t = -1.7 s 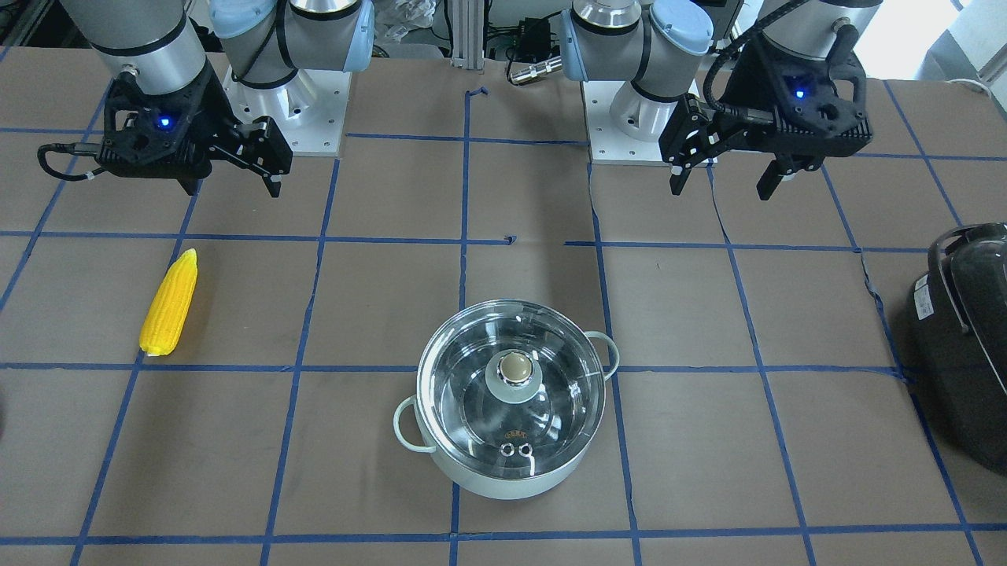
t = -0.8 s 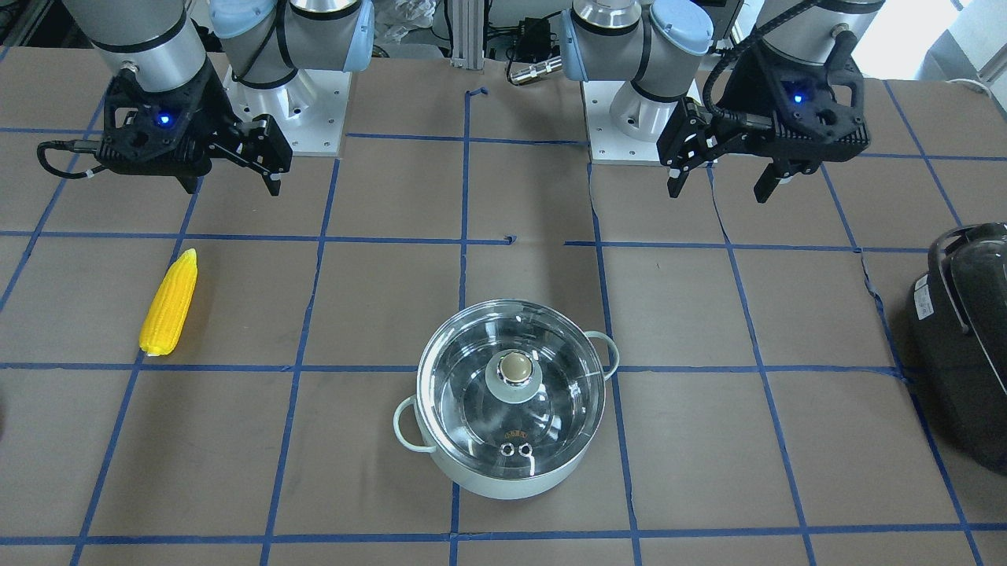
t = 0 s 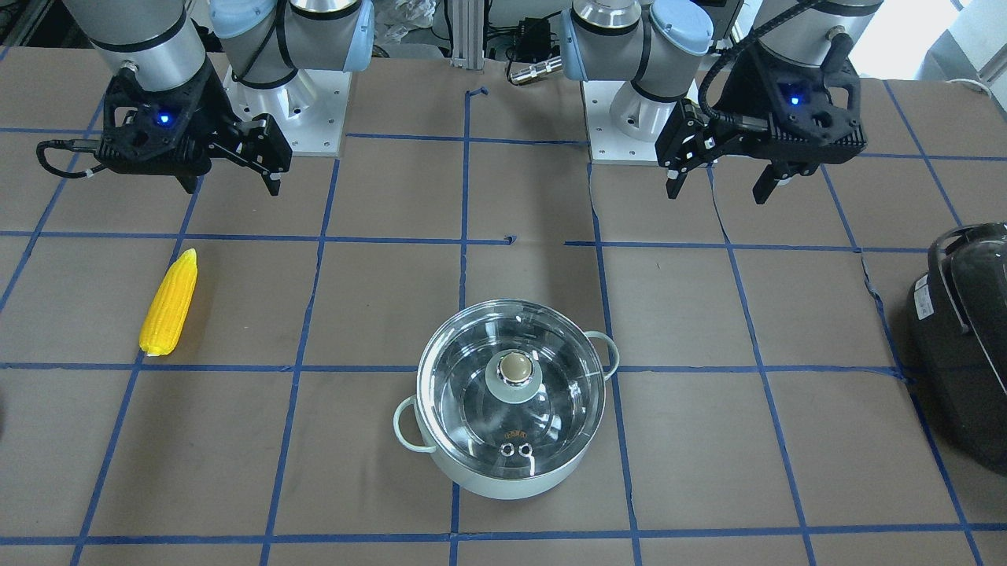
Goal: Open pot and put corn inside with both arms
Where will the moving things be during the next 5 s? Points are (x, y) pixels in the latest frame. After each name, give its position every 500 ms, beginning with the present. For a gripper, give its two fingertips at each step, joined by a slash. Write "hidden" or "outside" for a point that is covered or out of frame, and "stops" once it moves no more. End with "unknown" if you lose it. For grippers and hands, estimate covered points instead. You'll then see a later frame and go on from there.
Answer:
robot's left gripper: (752, 200)/(673, 195) (752, 201)/(672, 197) (753, 201)/(673, 197) (756, 200)/(675, 197) (687, 262)/(603, 259) (578, 336)/(502, 336) (540, 360)/(468, 363) (545, 366)/(474, 369) (545, 371)/(483, 373) (544, 377)/(493, 379) (540, 381)/(498, 382)
robot's right gripper: (275, 191)/(199, 189) (274, 192)/(199, 189) (275, 193)/(199, 191) (275, 193)/(199, 191) (273, 193)/(197, 191) (264, 196)/(187, 192) (192, 213)/(115, 197) (146, 246)/(77, 226) (184, 290)/(121, 279) (197, 306)/(136, 300) (186, 313)/(127, 306)

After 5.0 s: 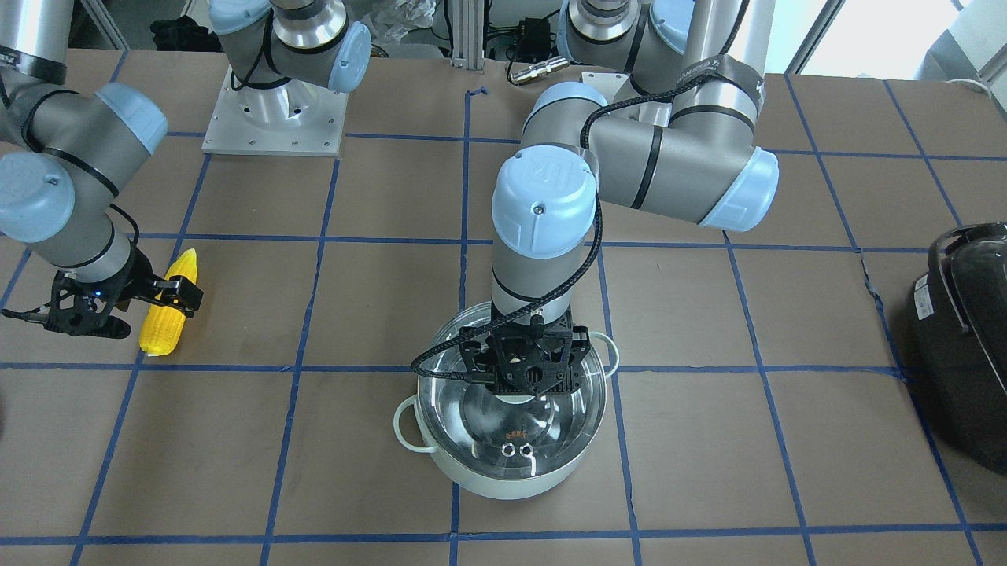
yellow corn cob: (170, 303) (170, 303) (170, 304) (164, 312) (158, 321) (176, 328) (254, 331) (332, 335) (391, 345) (433, 362) (475, 379)
glass pot lid: (511, 385) (546, 376) (584, 368) (665, 372) (746, 375) (801, 377) (792, 376) (783, 375) (778, 375) stops
robot's left gripper: (540, 381)/(497, 382) (555, 377)/(515, 379) (660, 343)/(617, 346) (788, 355)/(749, 358) (832, 371)/(798, 372) (824, 372)/(793, 373) (812, 372)/(781, 372) (807, 371)/(777, 370) (802, 370)/(770, 368) (820, 367)/(763, 363) (824, 342)/(760, 337)
robot's right gripper: (186, 313)/(127, 306) (192, 316)/(136, 306) (193, 317)/(147, 308) (167, 324)/(140, 318) (134, 331)/(105, 324) (200, 344)/(174, 336) (265, 344)/(239, 335) (335, 345)/(308, 335) (427, 343)/(400, 334) (488, 364)/(461, 359) (504, 388)/(477, 385)

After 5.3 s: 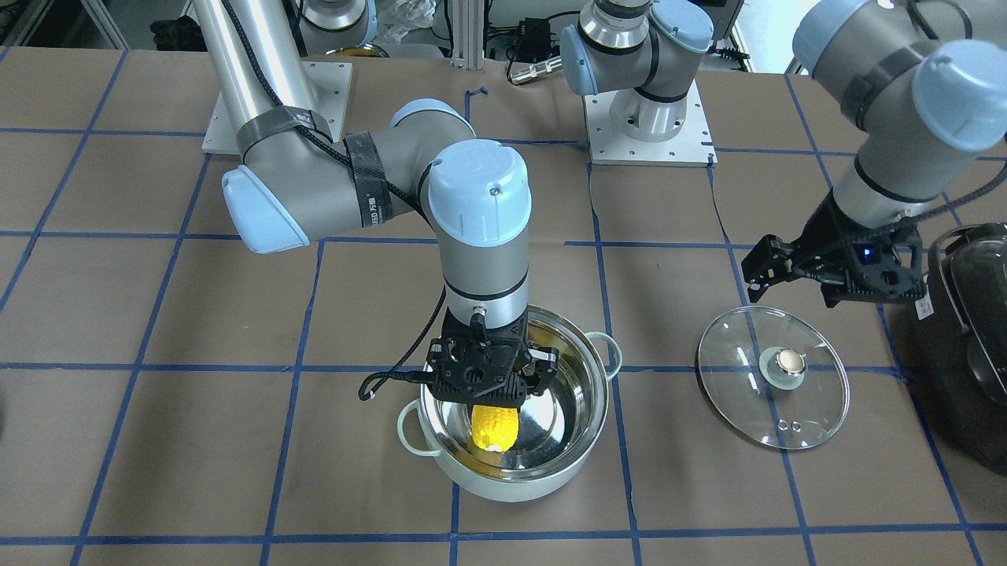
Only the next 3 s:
yellow corn cob: (497, 388) (511, 405) (505, 406) (496, 404) stops
robot's left gripper: (823, 306)/(753, 302) (786, 223)/(711, 222) (760, 192)/(685, 191) (740, 185)/(666, 184) (730, 176)/(655, 177) (753, 193)/(673, 195) (743, 217)/(661, 220)
robot's right gripper: (512, 403)/(479, 400) (531, 399)/(460, 392) (519, 398)/(446, 391) (392, 398)/(312, 388) (283, 335)/(204, 317) (259, 287)/(183, 266) (249, 260)/(171, 239)

